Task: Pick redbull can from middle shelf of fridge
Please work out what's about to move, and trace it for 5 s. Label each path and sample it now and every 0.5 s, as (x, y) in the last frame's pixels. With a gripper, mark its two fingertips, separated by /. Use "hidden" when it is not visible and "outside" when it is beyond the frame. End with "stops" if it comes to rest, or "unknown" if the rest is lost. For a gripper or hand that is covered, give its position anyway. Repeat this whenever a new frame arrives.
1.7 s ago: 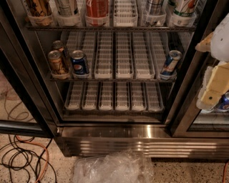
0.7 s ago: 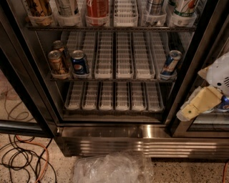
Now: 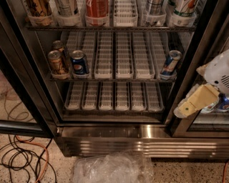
robot gripper with yellow fingers: (176, 114)/(197, 70) (165, 113)/(192, 77) (160, 111)/(190, 79) (158, 108)/(189, 78) (155, 104)/(185, 76) (152, 91)/(179, 70) (148, 88)/(176, 68) (145, 88)/(173, 68) (143, 85)/(171, 66) (146, 81)/(172, 64) (147, 79)/(173, 62)

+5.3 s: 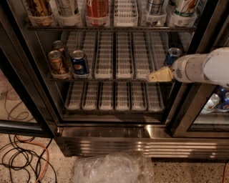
blue and silver Red Bull can: (170, 61) (170, 62) (169, 61) (167, 59) (166, 58) (165, 58) (165, 57) (162, 58) (160, 59) (162, 60) (165, 61)
robot gripper with yellow fingers: (148, 78)/(174, 62) (147, 79)/(173, 63) (143, 81)/(170, 63) (140, 80)/(166, 62) (138, 78)/(165, 61) (138, 77)/(164, 60) (137, 75)/(164, 59) (138, 75)/(165, 60) (139, 74)/(166, 60) (138, 74)/(165, 60) (139, 69)/(166, 56)

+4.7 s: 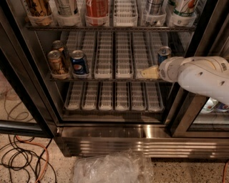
robot gripper with yellow fingers: (138, 74)/(165, 59) (140, 67)/(166, 54) (142, 57)/(168, 46) (145, 50)/(170, 41) (145, 50)/(170, 41) (144, 52)/(169, 42) (144, 54)/(171, 44) (145, 56)/(170, 46) (147, 56)/(168, 48) (148, 56)/(166, 50) (148, 57)/(166, 51)

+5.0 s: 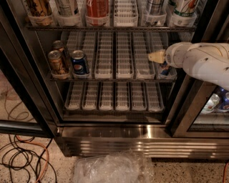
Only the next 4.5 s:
blue and silver Red Bull can: (167, 63) (167, 60) (165, 58) (159, 59) (157, 59) (157, 61) (157, 62) (152, 62) (148, 61) (143, 61)
robot gripper with yellow fingers: (148, 57)/(166, 51) (155, 46)/(165, 41) (155, 43)/(163, 38) (149, 43)/(157, 38) (147, 43)/(155, 38) (148, 44)/(155, 39) (148, 45)/(155, 40) (142, 45)/(150, 39) (139, 43)/(146, 38) (135, 41)/(142, 36)

